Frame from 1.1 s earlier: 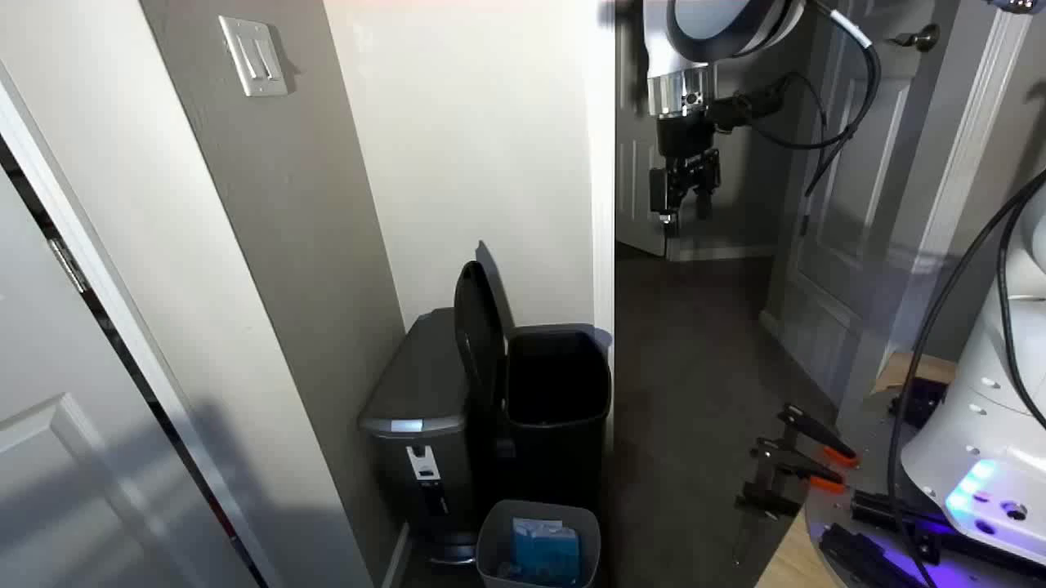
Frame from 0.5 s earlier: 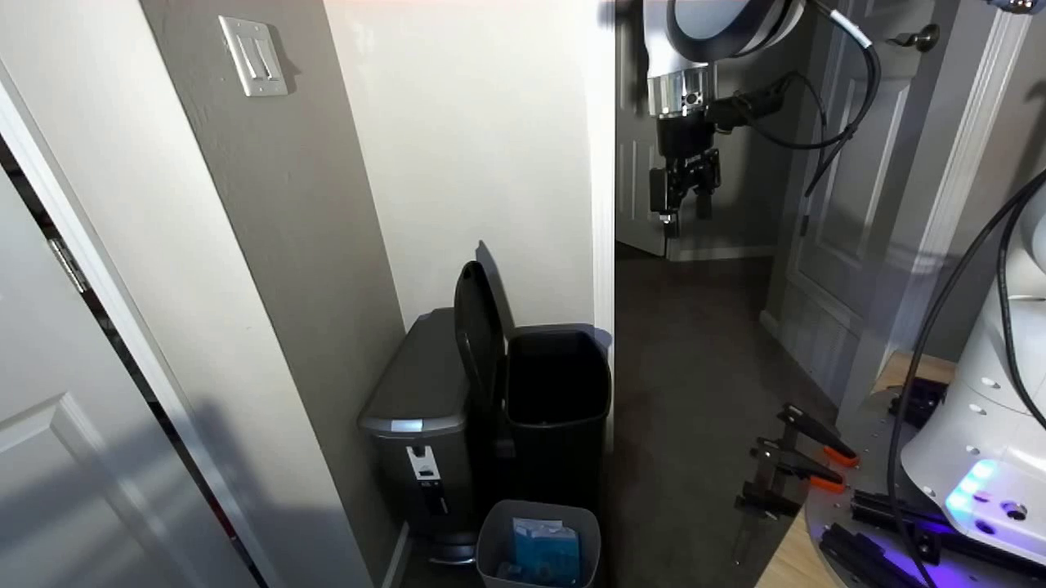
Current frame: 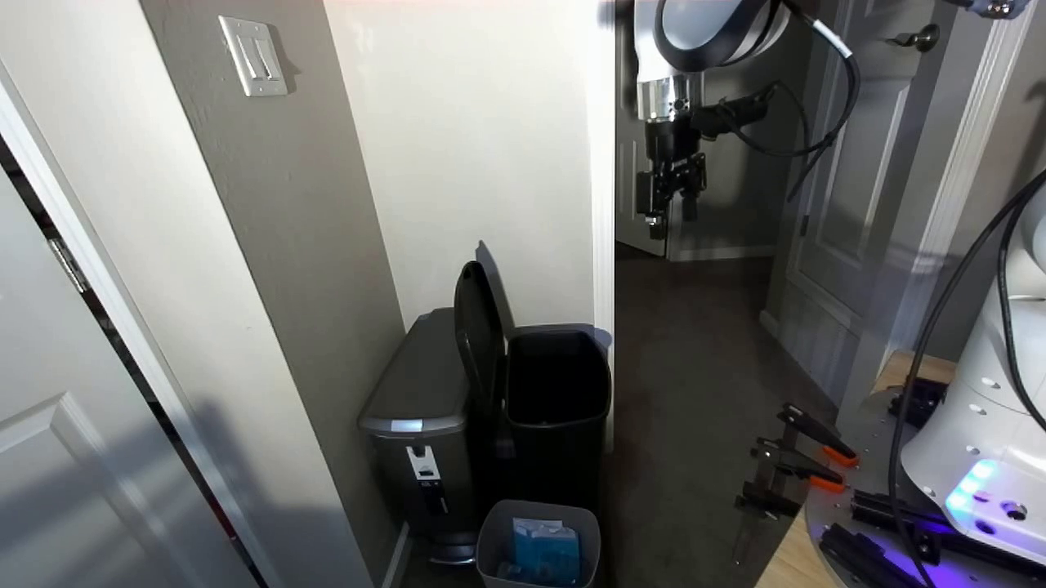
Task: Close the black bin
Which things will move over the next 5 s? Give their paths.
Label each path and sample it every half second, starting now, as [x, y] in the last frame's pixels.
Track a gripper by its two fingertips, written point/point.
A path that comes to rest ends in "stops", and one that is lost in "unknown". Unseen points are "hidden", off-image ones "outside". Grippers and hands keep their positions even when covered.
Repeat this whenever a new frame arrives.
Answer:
gripper: [689, 221]/[659, 238] [636, 220]/[604, 234] [575, 215]/[539, 226] [534, 223]/[495, 232] [534, 221]/[496, 229] [532, 221]/[494, 229] [509, 225]/[471, 232] [491, 243]/[453, 251] [483, 259]/[446, 266] [486, 272]/[449, 277] [493, 270]/[456, 276]

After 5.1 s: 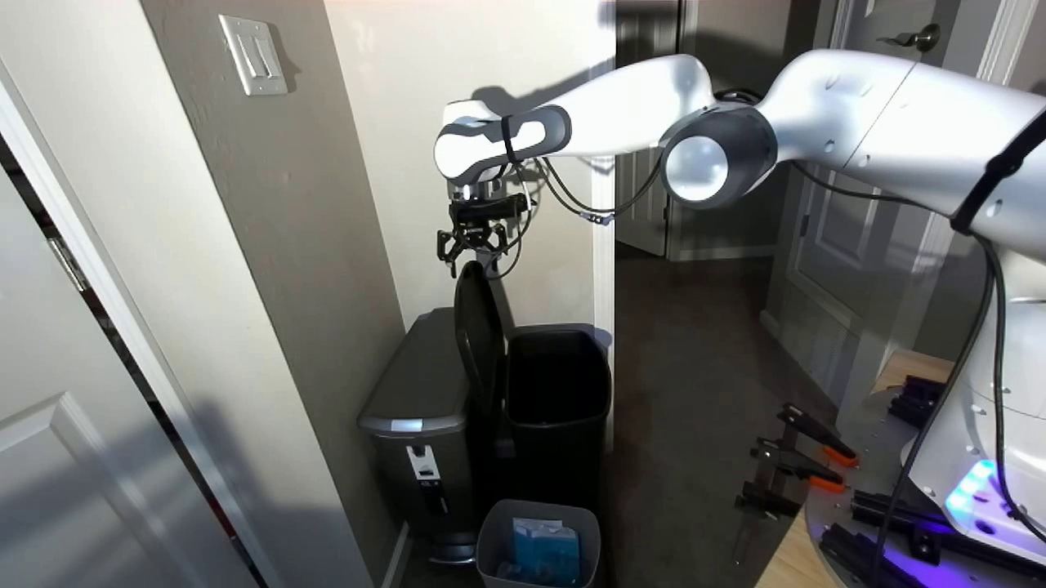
black bin lid: [479, 340] [480, 340] [483, 340] [488, 340] [487, 340] [484, 340] [482, 340] [486, 340] [500, 343] [524, 357] [548, 370]
gripper: [494, 270]/[456, 276] [499, 278]/[462, 285] [505, 281]/[468, 289] [520, 264]/[484, 276] [528, 253]/[492, 267] [503, 261]/[464, 269] [494, 277]/[455, 284] [504, 280]/[466, 290] [528, 262]/[493, 278] [552, 245]/[519, 268] [554, 243]/[522, 267]

